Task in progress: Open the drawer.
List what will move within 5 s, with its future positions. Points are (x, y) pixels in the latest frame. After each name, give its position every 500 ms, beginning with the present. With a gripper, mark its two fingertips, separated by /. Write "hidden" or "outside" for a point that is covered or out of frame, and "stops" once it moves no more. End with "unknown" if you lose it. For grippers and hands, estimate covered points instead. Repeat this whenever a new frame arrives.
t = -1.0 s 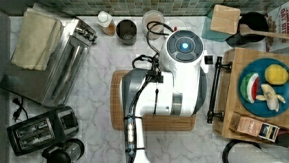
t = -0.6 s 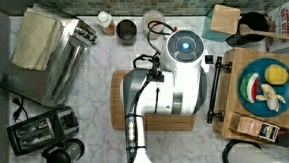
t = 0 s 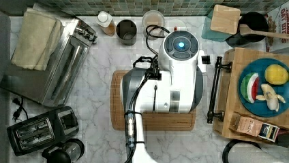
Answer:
wooden drawer with black handle: (249, 94) (249, 94) (249, 94) (249, 94) (249, 94) (249, 94) (249, 94) (249, 94) (248, 94) (246, 93) (237, 92)
gripper: (179, 83)/(161, 68) (187, 78)/(167, 70) (212, 71)/(191, 65) (232, 70)/(210, 64) (235, 78)/(214, 72) (226, 92)/(206, 86) (222, 93)/(203, 86) (217, 87)/(199, 82) (217, 87)/(199, 82) (214, 87)/(197, 81) (205, 85)/(188, 79)

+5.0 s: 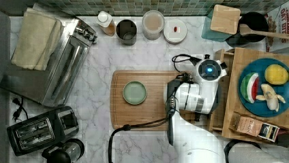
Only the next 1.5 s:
wooden drawer with black handle: (237, 92) (220, 90) (208, 88) (204, 87)
gripper: (205, 85)/(188, 79) (187, 82)/(170, 76) (176, 80)/(159, 75) (172, 80)/(155, 74)

